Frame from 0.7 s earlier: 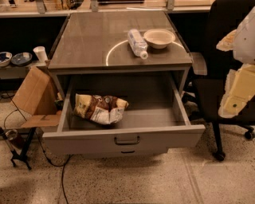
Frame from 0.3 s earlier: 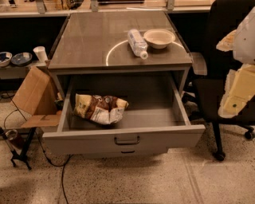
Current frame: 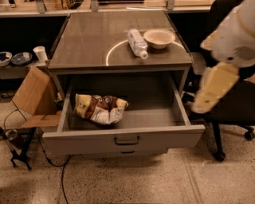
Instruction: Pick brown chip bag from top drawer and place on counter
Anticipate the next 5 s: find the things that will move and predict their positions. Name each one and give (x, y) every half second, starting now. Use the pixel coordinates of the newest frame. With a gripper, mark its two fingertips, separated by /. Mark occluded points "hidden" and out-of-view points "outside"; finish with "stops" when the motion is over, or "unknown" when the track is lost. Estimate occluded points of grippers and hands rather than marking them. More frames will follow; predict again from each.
brown chip bag: (100, 109) (100, 109) (100, 109) (100, 109) (100, 109) (100, 109) (100, 109) (100, 107) (101, 106) (110, 101) (132, 77)
gray drawer with black handle: (124, 113) (124, 113) (124, 113) (124, 113) (124, 113) (124, 113) (124, 113) (124, 116) (124, 119) (125, 122) (125, 122)
robot gripper with yellow fingers: (198, 110)/(202, 46) (140, 106)/(153, 51) (107, 104)/(123, 59) (86, 104)/(103, 68) (77, 110)/(95, 78) (75, 118)/(92, 87) (76, 123)/(92, 94) (82, 118)/(90, 105) (86, 115)/(90, 108) (96, 107)/(99, 102) (117, 84)/(120, 79)

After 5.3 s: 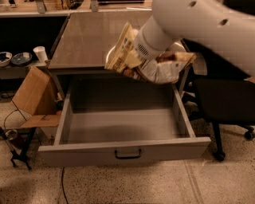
brown chip bag: (147, 59) (147, 30) (139, 10) (136, 8) (125, 3) (113, 2) (102, 1) (96, 2) (102, 6) (99, 10) (93, 13)
robot gripper with yellow fingers: (129, 66)/(133, 61) (126, 36)/(129, 31) (116, 13)/(120, 8) (117, 14)/(121, 9) outside outside outside outside outside (87, 6)/(91, 3) (80, 12)/(84, 9)

